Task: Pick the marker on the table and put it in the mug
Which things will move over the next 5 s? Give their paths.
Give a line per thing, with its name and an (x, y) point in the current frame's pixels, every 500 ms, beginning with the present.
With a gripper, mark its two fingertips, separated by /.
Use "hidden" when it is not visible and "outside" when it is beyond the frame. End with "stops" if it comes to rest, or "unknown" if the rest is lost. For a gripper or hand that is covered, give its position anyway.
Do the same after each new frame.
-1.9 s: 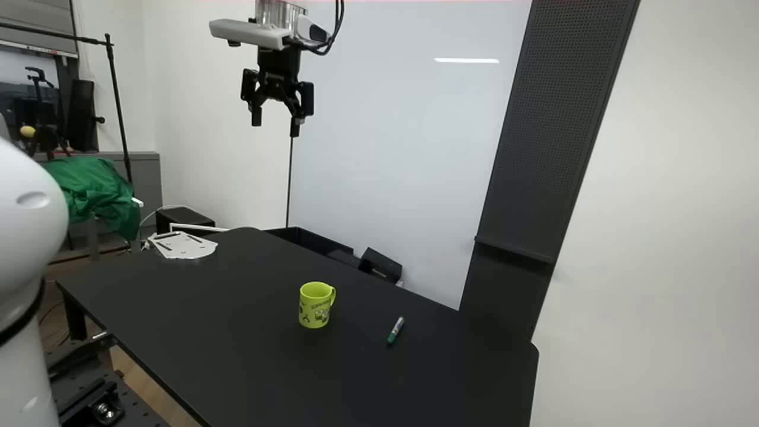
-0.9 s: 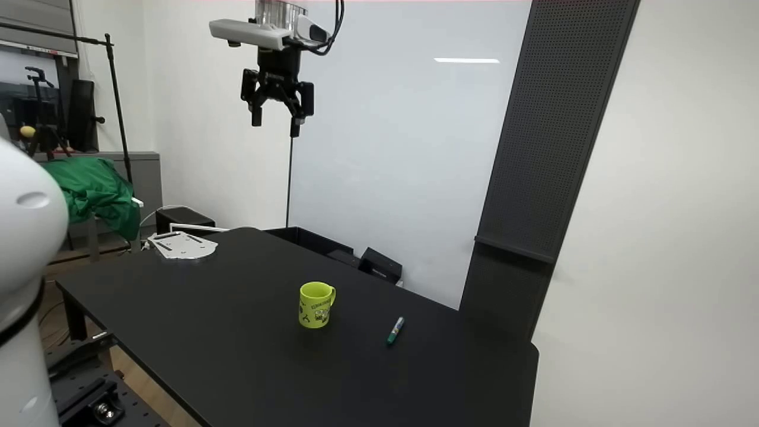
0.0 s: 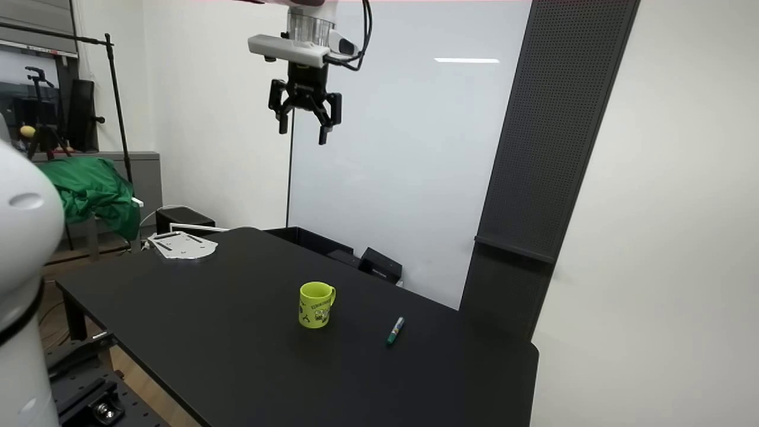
gripper: (322, 144)/(286, 134) (353, 152)/(318, 145) (389, 172)/(357, 166) (401, 193)/(370, 186) (404, 201)/(374, 194) (410, 202)/(379, 194) (440, 223)/(410, 215) (438, 247)/(408, 238) (431, 258)/(403, 249) (424, 276)/(396, 267) (424, 278)/(396, 268)

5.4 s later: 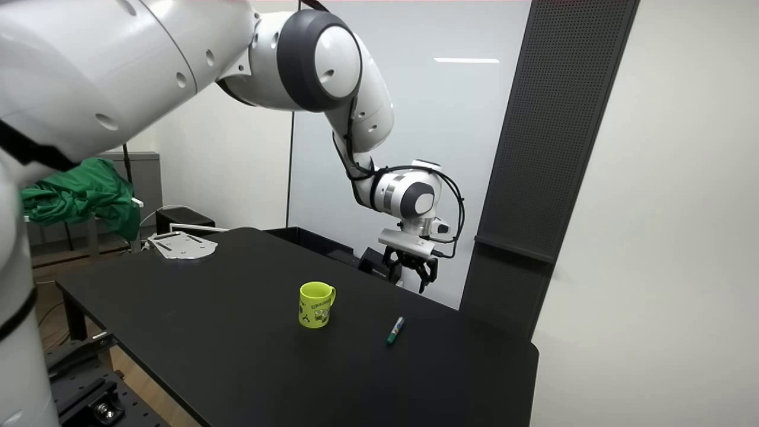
green-capped marker: (395, 331) (395, 331) (395, 331) (399, 331) (404, 333) (401, 332) (398, 331) (397, 324) (387, 299) (365, 275) (340, 269)
gripper: (420, 290)/(392, 280) (414, 315)/(387, 303) (414, 328)/(390, 317) (411, 327)/(401, 323) (421, 327)/(415, 324) (421, 333)/(401, 324) (408, 335)/(396, 329) (406, 333)/(400, 330) (391, 300)/(386, 297) (371, 276)/(365, 274) (343, 273)/(337, 270)

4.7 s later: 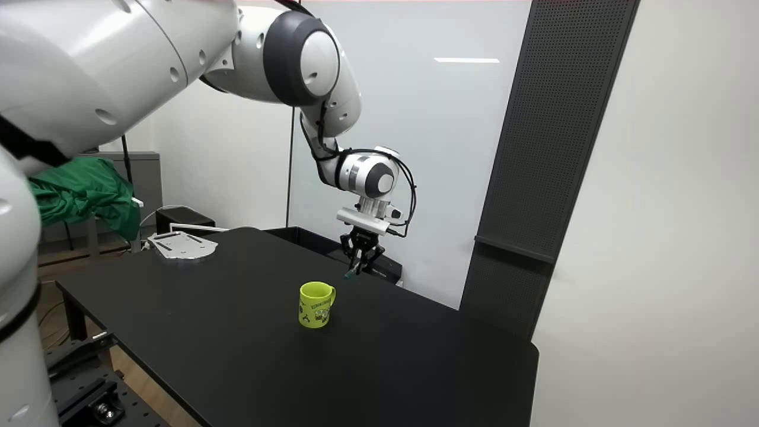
green-capped marker: (355, 269) (327, 268) (314, 268) (311, 270) (311, 271) (311, 275) (311, 280) (310, 285) (310, 292) (315, 289) (315, 289)
gripper: (358, 274)/(352, 271) (330, 272)/(324, 270) (316, 275)/(310, 271) (312, 275)/(307, 272) (312, 279)/(307, 275) (312, 281)/(308, 277) (312, 287)/(308, 282) (314, 292)/(307, 284) (329, 284)/(314, 267) (339, 280)/(322, 263) (364, 270)/(345, 255)

